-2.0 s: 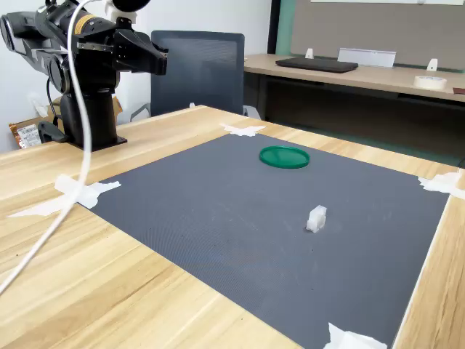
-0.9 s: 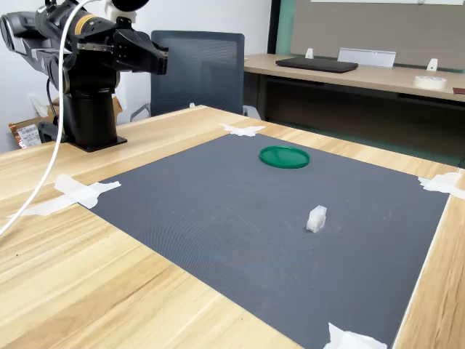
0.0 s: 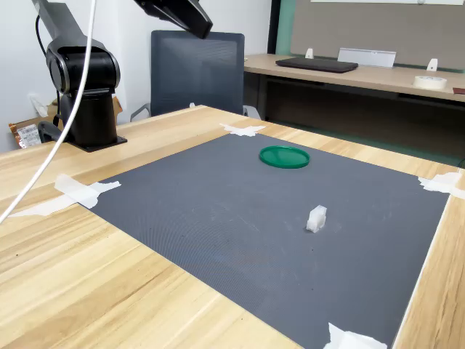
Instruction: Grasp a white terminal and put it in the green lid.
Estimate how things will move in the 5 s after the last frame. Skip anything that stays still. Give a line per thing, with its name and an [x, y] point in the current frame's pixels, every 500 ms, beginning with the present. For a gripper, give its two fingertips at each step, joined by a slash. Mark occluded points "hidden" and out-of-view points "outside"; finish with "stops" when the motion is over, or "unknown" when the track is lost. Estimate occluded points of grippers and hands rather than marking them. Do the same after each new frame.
black robot gripper: [205, 33]/[208, 31] [240, 55]/[243, 52] [283, 89]/[282, 86] [334, 111]/[327, 106] [334, 129]/[318, 118] [329, 160]/[311, 145] [321, 195]/[302, 177] [329, 216]/[309, 198] [323, 231]/[303, 211] [327, 232]/[307, 213] [318, 226]/[307, 215]

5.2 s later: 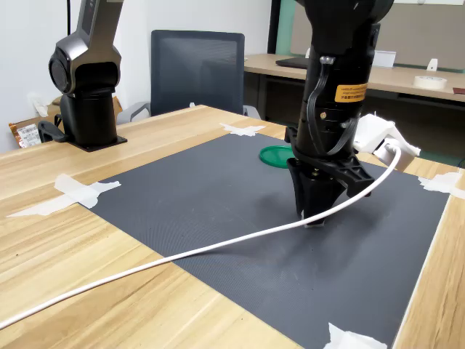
white terminal: [312, 216] [332, 147] [335, 65] [292, 89] [284, 94] [287, 108] [288, 136] [289, 152] [292, 159] stops
black robot gripper: [315, 223]/[307, 215] [335, 151]/[326, 144] [338, 66]/[330, 63] [294, 90]/[288, 87] [286, 96]/[280, 93] [289, 111]/[283, 107] [291, 130]/[281, 127] [294, 135]/[279, 131] [294, 129]/[277, 126] outside outside

